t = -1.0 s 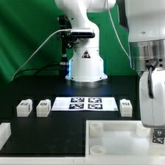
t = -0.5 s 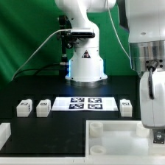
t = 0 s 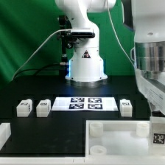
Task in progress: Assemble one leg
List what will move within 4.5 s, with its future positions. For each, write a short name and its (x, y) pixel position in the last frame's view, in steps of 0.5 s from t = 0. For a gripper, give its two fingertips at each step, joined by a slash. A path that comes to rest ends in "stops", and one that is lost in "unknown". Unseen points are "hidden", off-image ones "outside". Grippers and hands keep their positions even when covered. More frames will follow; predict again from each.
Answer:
gripper: (158, 121)/outside (147, 124)/outside (141, 128)/outside (150, 129)/(164, 133) (153, 126)/(156, 133) (155, 126)/(152, 132) (155, 123)/(150, 136) (158, 117)/(154, 129) stops

